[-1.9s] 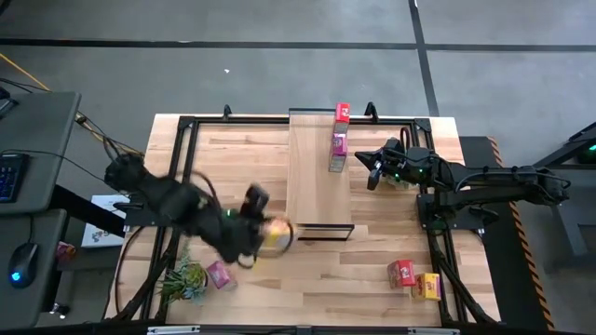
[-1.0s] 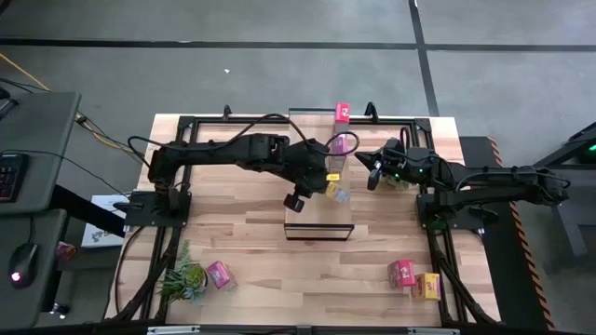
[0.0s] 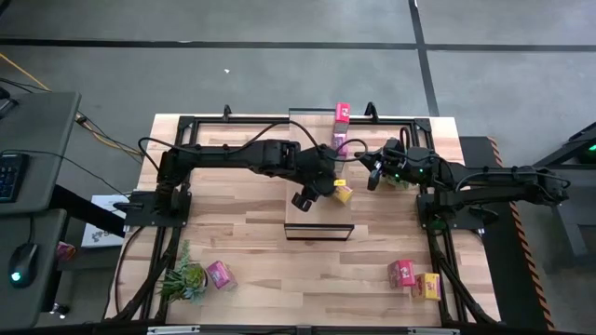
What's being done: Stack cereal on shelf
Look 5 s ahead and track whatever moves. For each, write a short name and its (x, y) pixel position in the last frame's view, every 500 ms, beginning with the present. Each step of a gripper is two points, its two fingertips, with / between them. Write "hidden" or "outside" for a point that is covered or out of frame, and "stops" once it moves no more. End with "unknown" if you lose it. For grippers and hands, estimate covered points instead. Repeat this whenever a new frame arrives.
robot's left gripper: (334, 176)/(326, 190) (335, 167)/(328, 181) (333, 160)/(327, 175) (308, 149)/(306, 161) (319, 191)/(319, 191) (331, 186)/(331, 186) (331, 173)/(331, 173) (331, 172)/(331, 173) (329, 182)/(329, 182) (330, 187)/(330, 187) (303, 173)/(303, 173)
robot's right gripper: (354, 154)/(354, 154) (354, 154)/(354, 154) (354, 154)/(354, 154) (356, 156)/(356, 156) (357, 170)/(357, 170) (350, 184)/(350, 184) (350, 185)/(350, 185) (346, 189)/(346, 189) (347, 184)/(347, 184) (347, 179)/(347, 179) (352, 173)/(352, 173)

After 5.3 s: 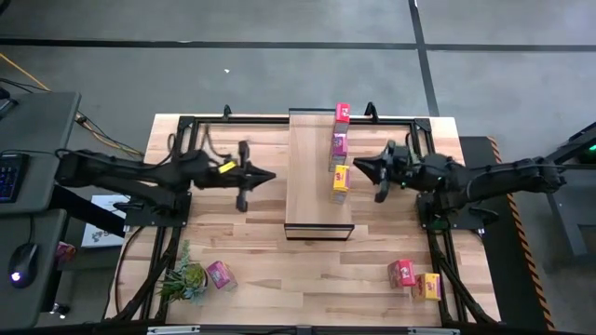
robot's left gripper: (276, 175)/(276, 175) (269, 172)/(269, 172) (267, 171)/(267, 171) (266, 168)/(266, 168) (266, 168)/(266, 168) (266, 168)/(266, 168) (266, 169)/(266, 169) stops
robot's right gripper: (353, 161)/(354, 159) (383, 189)/(394, 180) (398, 251)/(415, 246) (395, 272)/(411, 270) (393, 268)/(409, 266) (399, 261)/(415, 258) (394, 264)/(410, 260) (393, 269)/(409, 263) (393, 271)/(408, 265) (391, 273)/(407, 268) (389, 268)/(405, 264)

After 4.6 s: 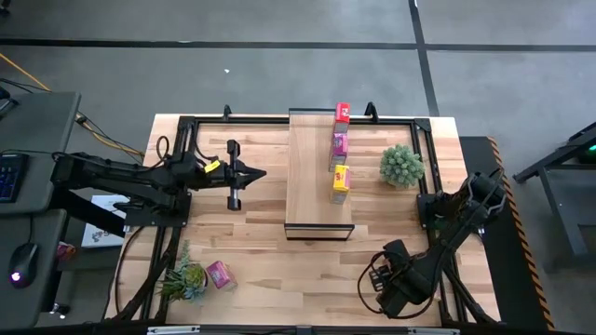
red cereal box: hidden hidden hidden hidden (331, 285) (318, 168) (304, 117) (316, 121) hidden (321, 129) (323, 133)
robot's left gripper: (266, 173)/(266, 173) (261, 172)/(261, 172) (262, 173)/(262, 173) (262, 173)/(262, 173) (262, 173)/(262, 173) (253, 169)/(253, 169) stops
robot's right gripper: (390, 271)/(405, 266) (390, 268)/(406, 265) (394, 267)/(408, 264) (395, 266)/(404, 263) (349, 286)/(353, 280) (314, 172)/(320, 164) (309, 119)/(318, 115) (318, 120)/(327, 117) (321, 122)/(330, 119) stops

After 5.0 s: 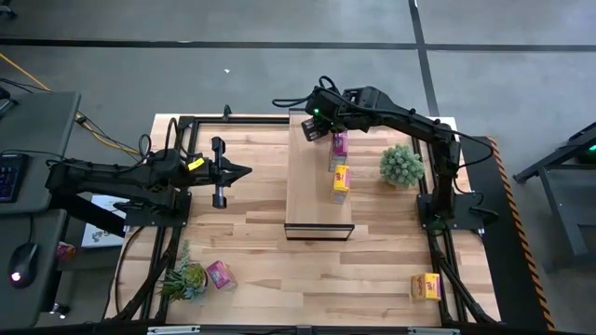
robot's right gripper: (319, 125)/(330, 121) (314, 123)/(327, 118) (321, 123)/(328, 118) (328, 149)/(328, 149) (327, 141)/(327, 141) (327, 136)/(327, 136) (321, 142)/(321, 142) (329, 142)/(329, 142) (324, 135)/(324, 135) (315, 128)/(315, 128) (320, 138)/(320, 138)

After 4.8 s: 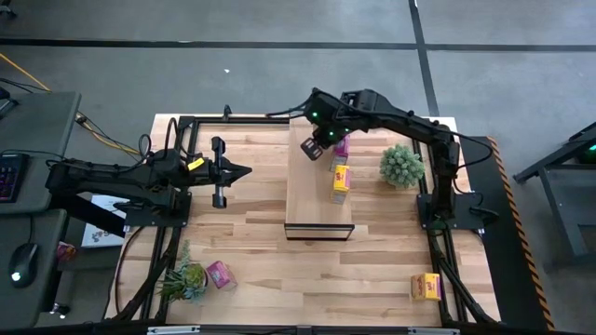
robot's left gripper: (252, 170)/(252, 170) (252, 170)/(252, 170) (252, 170)/(252, 170) (252, 170)/(252, 170) (252, 170)/(252, 170) (253, 172)/(253, 172) (253, 173)/(253, 173) (253, 173)/(253, 173) (253, 170)/(253, 174) (260, 182)/(255, 205) (246, 253)/(232, 275)
robot's right gripper: (316, 141)/(316, 141) (320, 131)/(320, 131) (320, 126)/(320, 126) (320, 125)/(320, 125) (319, 126)/(319, 126) (322, 145)/(322, 145) (347, 165)/(347, 165) (378, 176)/(378, 176) (372, 180)/(372, 180) stops

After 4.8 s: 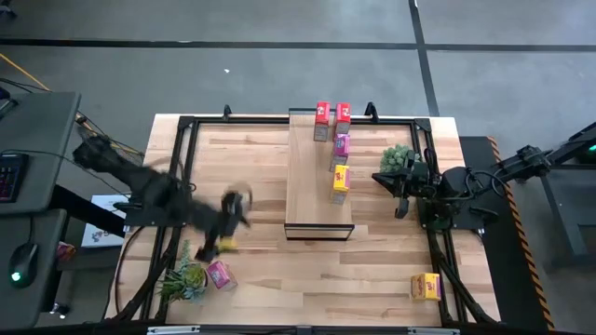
purple cereal box: (221, 275) (221, 275) (221, 275) (221, 275) (223, 275) (235, 270) (270, 184) (306, 154) (311, 148) (315, 150) (319, 152)
robot's left gripper: (251, 227)/(240, 250) (239, 270)/(225, 291) (227, 269)/(211, 285) (233, 265)/(217, 280) (228, 268)/(215, 281) (230, 259)/(224, 269) (257, 178)/(256, 189) (294, 147)/(295, 157) (299, 141)/(300, 149) (302, 141)/(303, 150) (308, 143)/(309, 152)

